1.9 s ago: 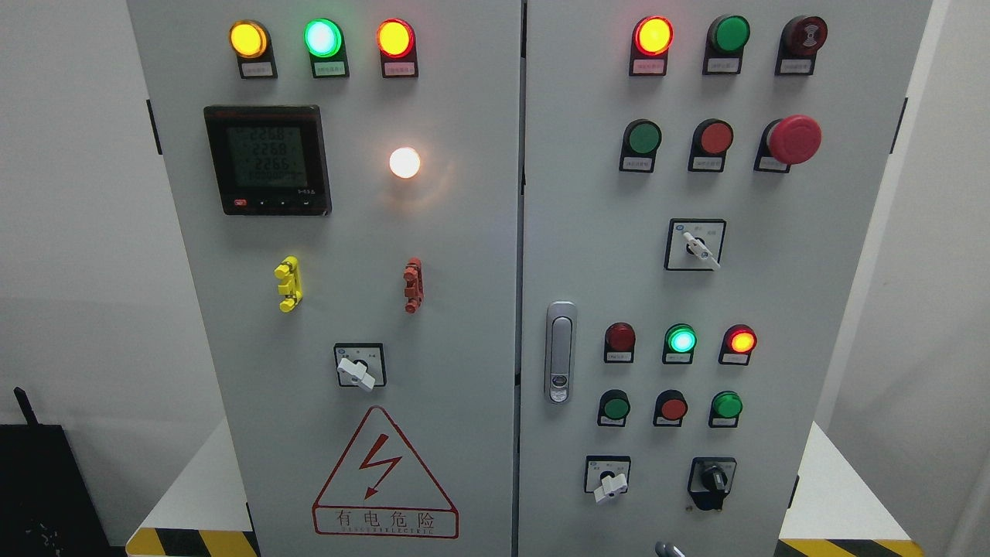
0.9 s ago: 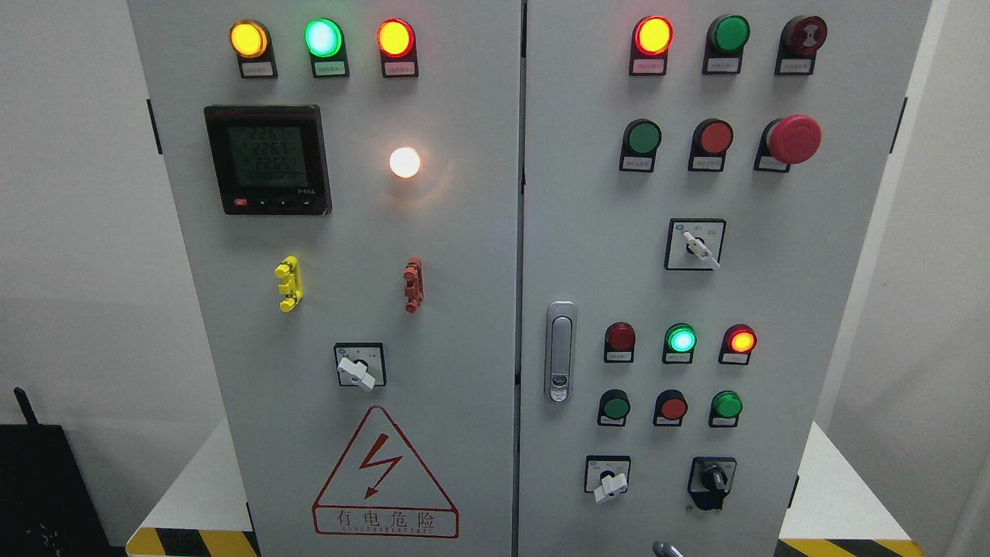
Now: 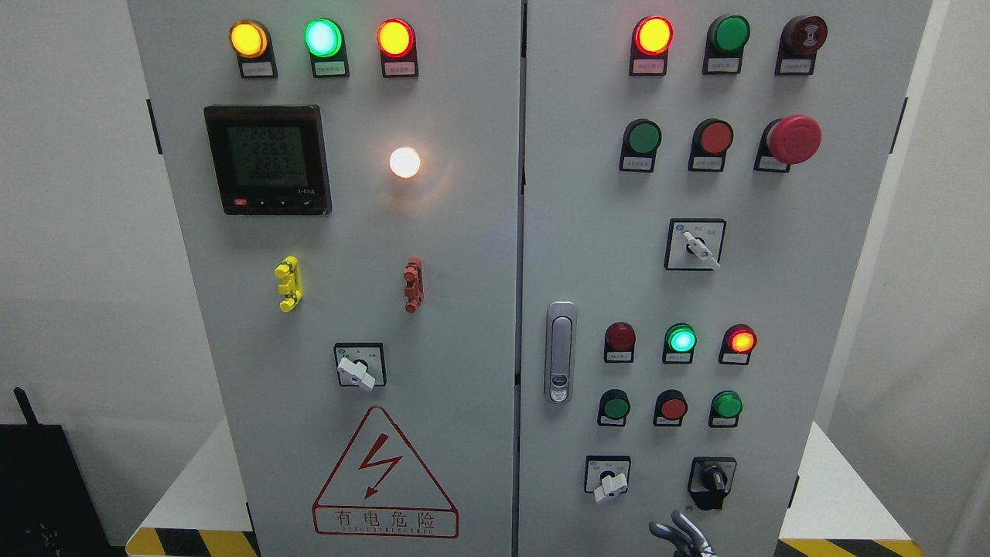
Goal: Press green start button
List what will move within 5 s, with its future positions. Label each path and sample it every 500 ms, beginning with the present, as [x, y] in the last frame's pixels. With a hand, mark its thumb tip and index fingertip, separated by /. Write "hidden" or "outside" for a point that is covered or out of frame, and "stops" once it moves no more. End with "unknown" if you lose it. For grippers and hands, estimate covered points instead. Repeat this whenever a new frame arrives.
robot hand: [637, 555]/[674, 515] [631, 555]/[676, 500] [619, 555]/[664, 475] [607, 554]/[646, 461] [605, 540]/[642, 446] [607, 522]/[642, 433] [604, 505]/[640, 423] [600, 498]/[633, 418] [595, 498]/[624, 415] [589, 498]/[614, 412] [589, 497]/[614, 410]

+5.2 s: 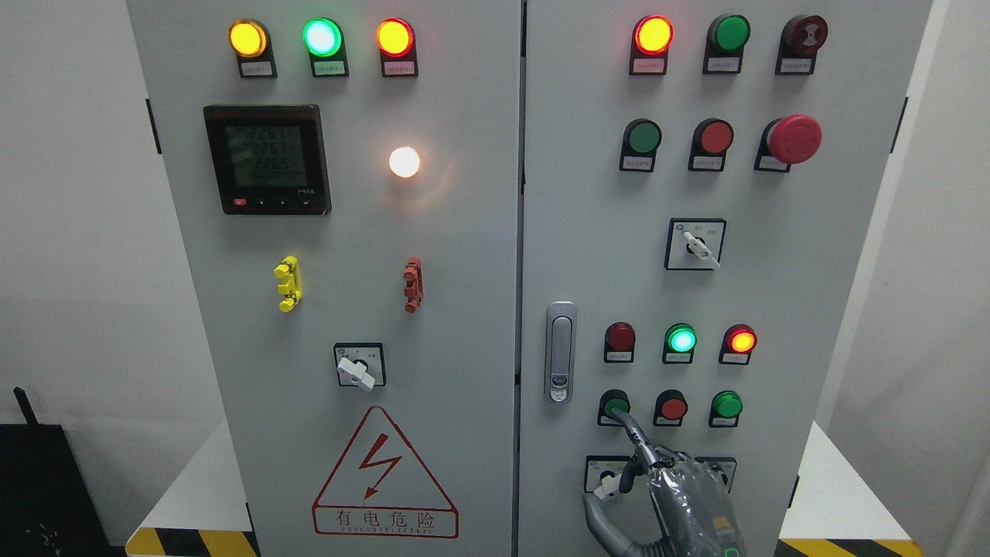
robot hand: [589, 497]/[614, 410] [589, 492]/[616, 407] [583, 495]/[608, 408] [582, 494]/[606, 408] [585, 495]/[609, 410] [591, 497]/[615, 413] [596, 499]/[620, 417] [609, 510]/[635, 430] [636, 519]/[664, 443] [663, 521]/[692, 448] [675, 533]/[699, 459]

